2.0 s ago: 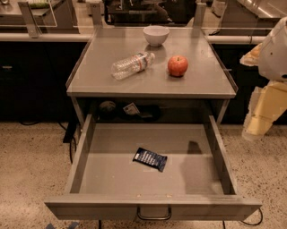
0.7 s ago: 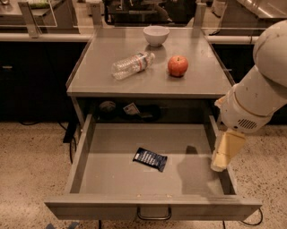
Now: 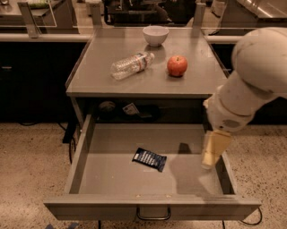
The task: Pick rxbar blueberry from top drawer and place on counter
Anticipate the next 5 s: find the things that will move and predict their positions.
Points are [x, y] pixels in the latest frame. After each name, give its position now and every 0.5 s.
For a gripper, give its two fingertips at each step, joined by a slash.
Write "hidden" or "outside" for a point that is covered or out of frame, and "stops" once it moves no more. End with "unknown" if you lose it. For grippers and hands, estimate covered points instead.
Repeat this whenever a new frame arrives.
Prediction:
robot gripper with yellow fingers: [206, 166]/[205, 104] [193, 166]/[192, 107] [178, 175]/[181, 121] [170, 172]/[176, 121] [159, 178]/[167, 128] [148, 183]/[156, 136] [141, 182]/[150, 135] [141, 181]/[150, 136] [140, 180]/[149, 139] stops

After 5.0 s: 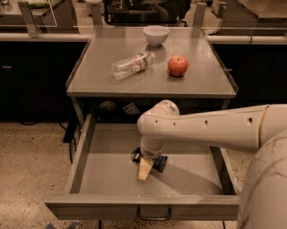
dark blue rxbar blueberry snack bar: [150, 159] [150, 159] [150, 159] [149, 163] [148, 164] [148, 161] [144, 149] [141, 141] [139, 134] [136, 112] [139, 88]
robot gripper with yellow fingers: [142, 181]/[149, 141] [141, 180]/[149, 141] [141, 177]/[148, 146] [142, 174]/[147, 156] [143, 170]/[146, 161] [143, 166]/[146, 159] [140, 155]/[143, 148] [138, 147]/[141, 141] [136, 140]/[139, 134] [132, 119]/[135, 113] [134, 95]/[137, 88]

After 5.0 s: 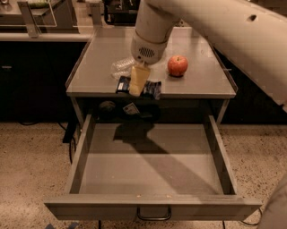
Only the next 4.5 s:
dark blue rxbar blueberry snack bar: [139, 88] [138, 77] [137, 72] [138, 72] [142, 76] [144, 85] stops
robot gripper with yellow fingers: [134, 95]/[137, 88] [133, 84]/[136, 78] [133, 79]/[136, 73] [134, 78]/[137, 72] [138, 81]/[141, 75] [140, 89]/[143, 84] stops

